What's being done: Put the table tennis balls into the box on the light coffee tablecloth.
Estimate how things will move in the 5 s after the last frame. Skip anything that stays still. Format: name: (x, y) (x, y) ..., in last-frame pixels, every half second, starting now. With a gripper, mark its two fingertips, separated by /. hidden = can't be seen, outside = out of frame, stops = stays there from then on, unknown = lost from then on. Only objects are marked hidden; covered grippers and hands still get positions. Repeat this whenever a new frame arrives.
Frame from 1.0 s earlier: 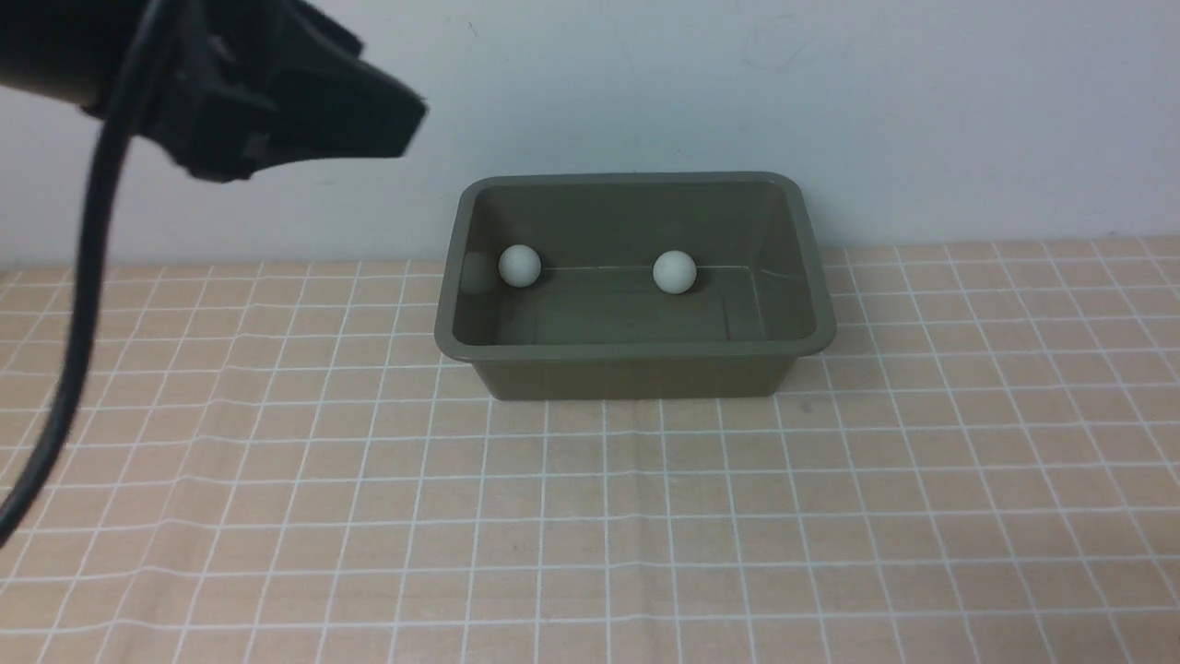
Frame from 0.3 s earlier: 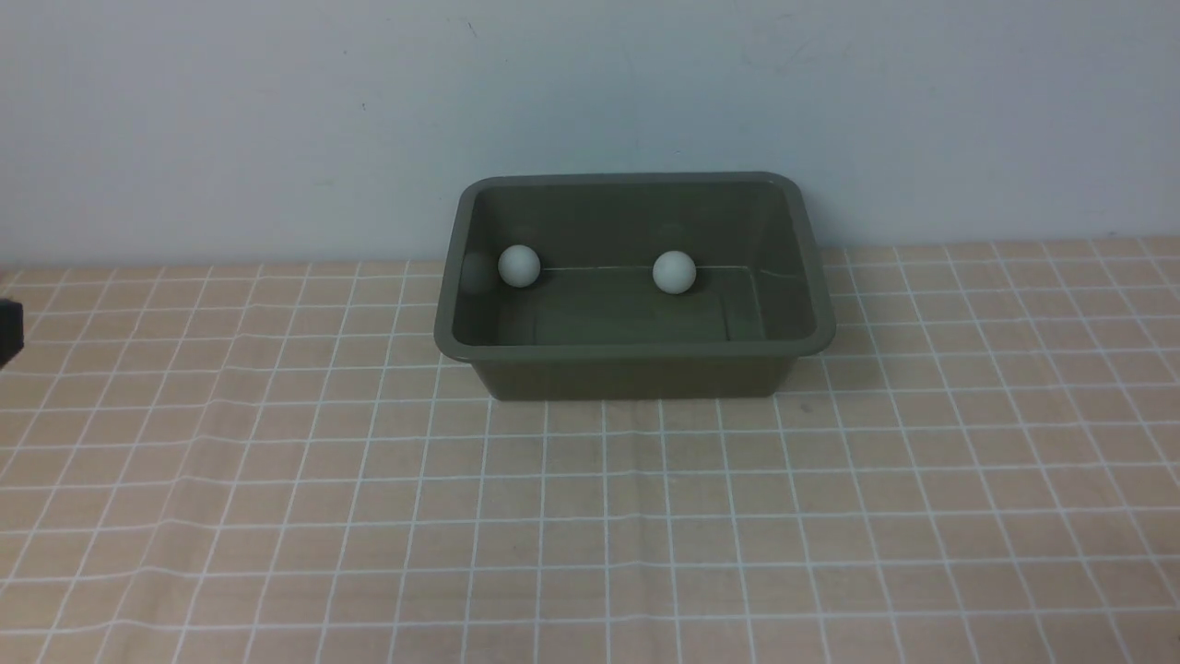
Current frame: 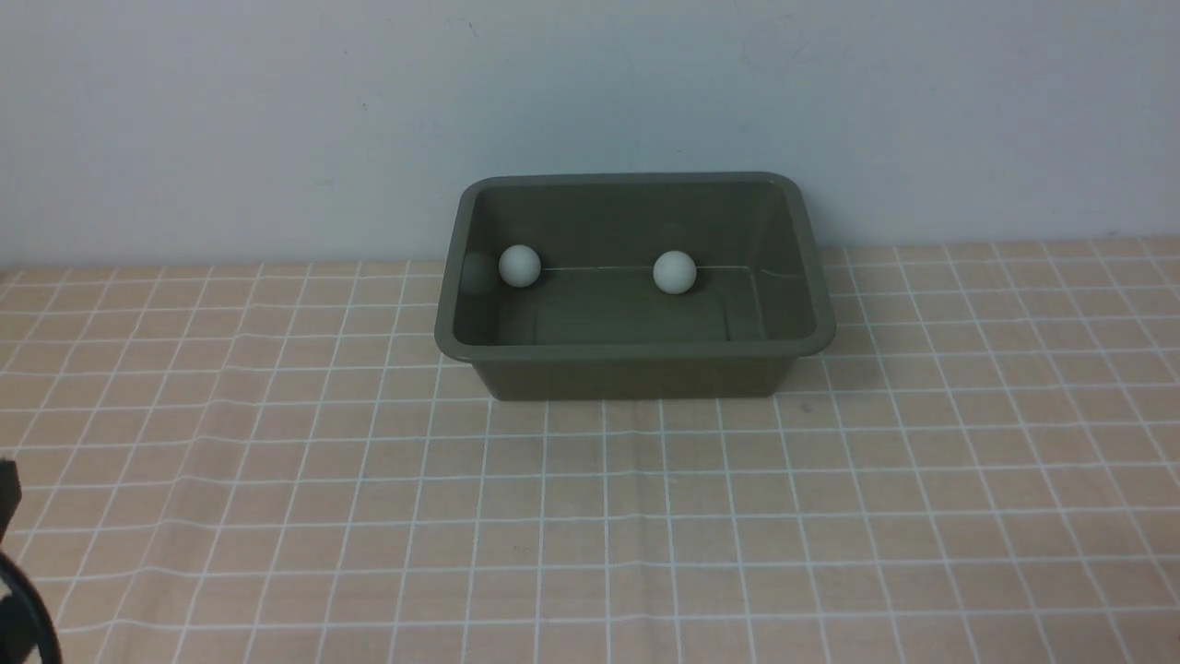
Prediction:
robot's left gripper: outside outside/(4, 559) outside outside outside stops

